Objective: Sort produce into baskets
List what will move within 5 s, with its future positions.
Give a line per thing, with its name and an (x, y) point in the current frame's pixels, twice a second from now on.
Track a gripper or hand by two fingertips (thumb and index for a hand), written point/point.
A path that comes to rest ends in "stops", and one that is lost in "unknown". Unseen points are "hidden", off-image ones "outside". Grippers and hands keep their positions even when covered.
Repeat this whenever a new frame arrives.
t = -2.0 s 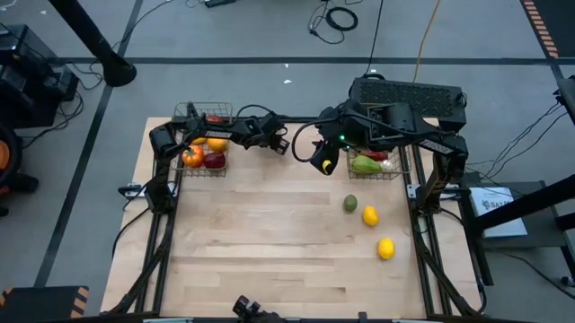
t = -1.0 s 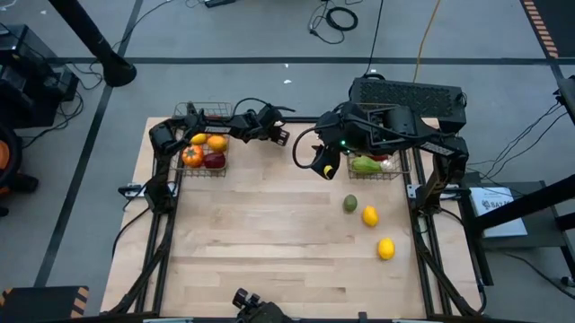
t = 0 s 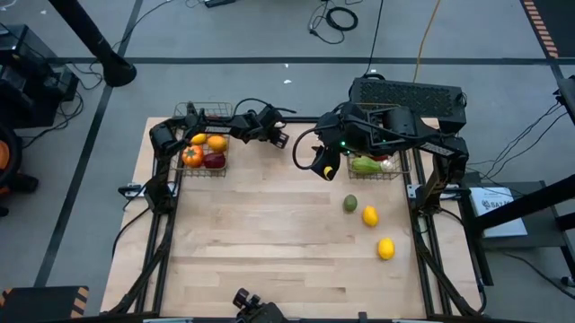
white garlic bulb: (279, 127) (279, 127) (280, 128) (282, 131) (286, 136) (288, 139) (295, 139) (297, 139) hidden (296, 141) (296, 141)
robot's left gripper: (270, 130)/(277, 134) (271, 132)/(275, 134) (272, 133)/(274, 134) (275, 138)/(275, 138) (283, 146)/(283, 146) (274, 138)/(275, 138) (283, 144)/(284, 145) (274, 141)/(275, 141) (227, 123)/(227, 124) (221, 132)/(221, 132) (224, 133)/(224, 133)
robot's right gripper: (314, 147)/(322, 133) (314, 148)/(322, 133) (314, 148)/(322, 133) (314, 148)/(322, 133) (319, 148)/(328, 134) (321, 164)/(328, 149) (320, 165)/(327, 149) (324, 137)/(334, 124) (298, 128)/(302, 115) (300, 139)/(300, 122) (299, 148)/(299, 130)

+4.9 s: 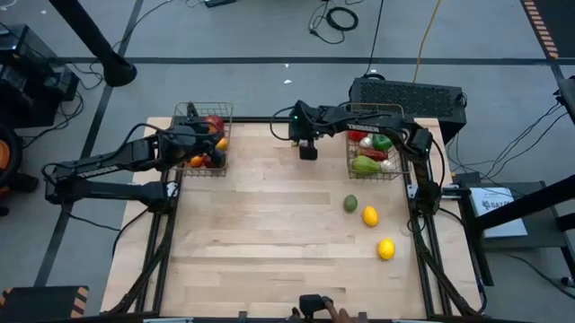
human hand on the right: (294, 313)/(326, 301) (295, 308)/(324, 296) (294, 308)/(324, 299) (294, 311)/(323, 303) (294, 315)/(323, 306) (298, 318)/(328, 310) (304, 321)/(335, 316) outside outside outside outside
robot's left gripper: (223, 134)/(224, 134) (225, 131)/(226, 131) (226, 131)/(226, 132) (227, 132)/(227, 133) (227, 133)/(227, 133) (227, 133)/(227, 133) (228, 134)/(228, 134) (231, 133)/(232, 133) (237, 153)/(238, 154) (241, 155)/(243, 160) (245, 156)/(247, 161)
robot's right gripper: (300, 149)/(301, 130) (301, 151)/(300, 133) (300, 149)/(298, 134) (300, 150)/(300, 137) (300, 149)/(299, 138) (300, 147)/(300, 139) (313, 147)/(313, 138) (338, 135)/(341, 125) (362, 135)/(367, 126) (365, 143)/(370, 135) (359, 146)/(366, 139)

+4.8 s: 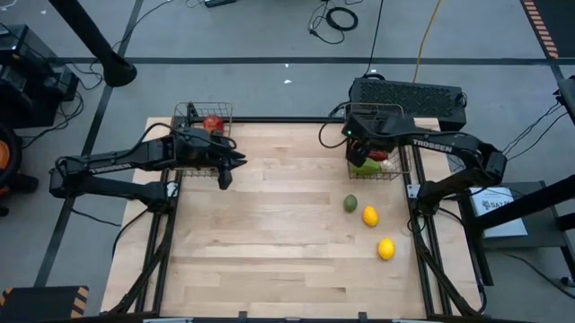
green avocado: (349, 203) (349, 203) (349, 203) (349, 203) hidden (349, 203) hidden hidden hidden (292, 205) (279, 195)
robot's left gripper: (245, 157)/(246, 162) (245, 157)/(247, 161) (245, 156)/(247, 161) (245, 156)/(247, 161) (246, 155)/(247, 160) (247, 153)/(248, 158) (247, 152)/(249, 156) (247, 152)/(249, 157) (254, 179)/(253, 185) (260, 205)/(256, 215) (272, 190)/(269, 213)
robot's right gripper: (361, 144)/(367, 137) (362, 151)/(368, 145) (358, 145)/(369, 134) (344, 163)/(356, 150) (344, 213)/(358, 201) (345, 214)/(362, 206) (342, 209)/(358, 202) (342, 209)/(353, 205) (311, 223)/(317, 212) (300, 209)/(300, 196) (281, 204)/(281, 190)

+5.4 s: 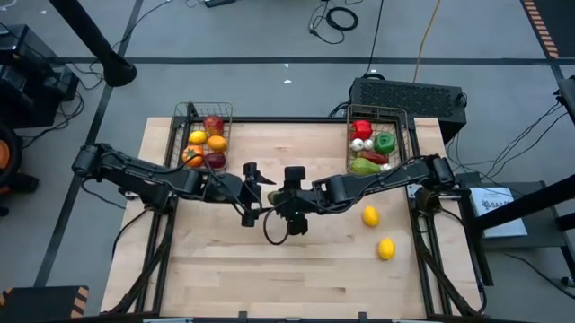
green avocado: (276, 197) (276, 197) (275, 196) (273, 194) (257, 177) (225, 146) (206, 135) (200, 133) hidden hidden hidden
robot's left gripper: (276, 185)/(275, 208) (276, 189)/(275, 206) (276, 191)/(275, 205) (276, 191)/(275, 205) (262, 177)/(263, 190) (222, 138)/(229, 150) (198, 131)/(207, 140) (192, 129)/(205, 139) (196, 125)/(209, 137) (218, 134)/(229, 149) (231, 133)/(240, 150)
robot's right gripper: (280, 205)/(280, 191) (279, 205)/(279, 191) (279, 205)/(279, 191) (280, 205)/(282, 182) (285, 199)/(289, 173) (301, 192)/(307, 168) (304, 192)/(312, 168) (304, 192)/(311, 168) (316, 193)/(325, 169) (340, 220)/(359, 205) (363, 227)/(382, 216)

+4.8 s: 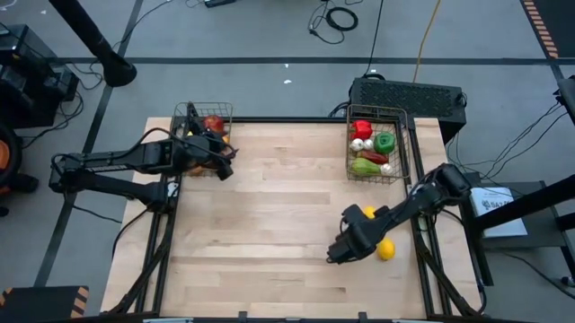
yellow lemon: (369, 215) (369, 215) hidden hidden hidden hidden (248, 151) (221, 132) (210, 148) (199, 163) (199, 163)
robot's left gripper: (228, 134)/(238, 150) (232, 135)/(241, 151) (233, 140)/(241, 157) (233, 140)/(241, 157) (234, 141)/(241, 157) (228, 146)/(233, 165) (199, 136)/(203, 156) stops
robot's right gripper: (356, 231)/(376, 218) (359, 225)/(377, 214) (357, 224)/(375, 213) (356, 227)/(372, 216) (355, 229)/(364, 222) (299, 201)/(307, 189) (239, 154)/(247, 141) (219, 138)/(225, 130) (212, 152)/(221, 141) (239, 173)/(247, 155) (308, 206)/(318, 185)

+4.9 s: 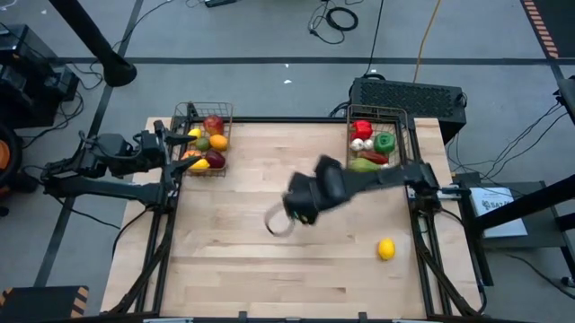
yellow lemon: (385, 248) (385, 248) (385, 248) (386, 247) (384, 244) (384, 232) (382, 227) (379, 223) (383, 216) hidden hidden
robot's left gripper: (199, 138)/(203, 157) (212, 139)/(217, 159) (235, 143)/(240, 163) (238, 142)/(243, 163) (238, 142)/(243, 163) (238, 142)/(243, 163) (239, 145)/(243, 165) stops
robot's right gripper: (304, 194)/(313, 174) (331, 245)/(342, 225) (374, 257)/(389, 242) (381, 257)/(399, 247) (381, 256)/(395, 249) (379, 245)/(394, 239) (377, 234)/(394, 229) (367, 234)/(384, 226) (371, 222)/(380, 207) (373, 228)/(382, 213) (377, 230)/(383, 218)

